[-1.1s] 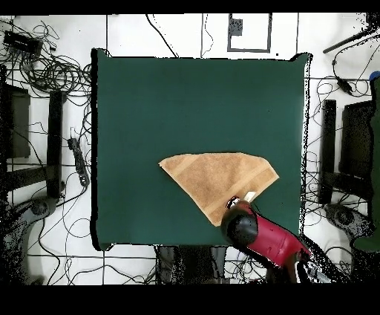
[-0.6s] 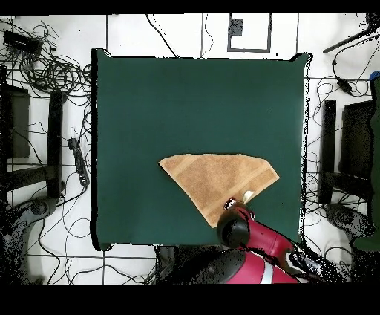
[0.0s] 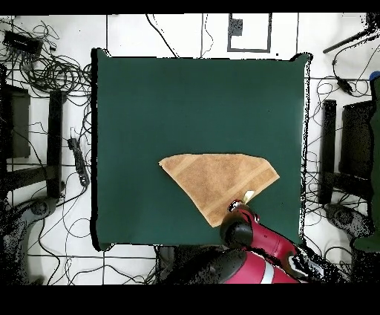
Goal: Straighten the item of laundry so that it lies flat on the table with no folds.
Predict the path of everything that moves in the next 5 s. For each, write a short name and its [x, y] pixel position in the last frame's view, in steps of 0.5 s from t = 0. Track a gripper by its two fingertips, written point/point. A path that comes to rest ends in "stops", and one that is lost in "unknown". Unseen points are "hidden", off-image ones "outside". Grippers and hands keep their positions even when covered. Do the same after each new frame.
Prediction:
gripper: [243, 203]/[252, 210] [242, 198]/[250, 205] [238, 186]/[246, 194] [218, 177]/[227, 184] [206, 166]/[215, 173] [219, 153]/[227, 161] [224, 141]/[232, 150] [231, 133]/[238, 144] [234, 138]/[238, 149] [233, 140]/[237, 152] [238, 140]/[245, 150]

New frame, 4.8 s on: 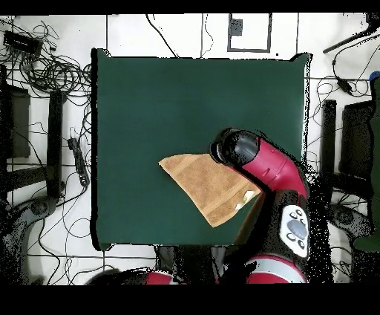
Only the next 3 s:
gripper: [236, 139]/[241, 150] [242, 144]/[253, 149] [236, 142]/[248, 140] [228, 133]/[240, 130] [228, 125]/[239, 120] [229, 132]/[238, 123] [230, 132]/[235, 121]

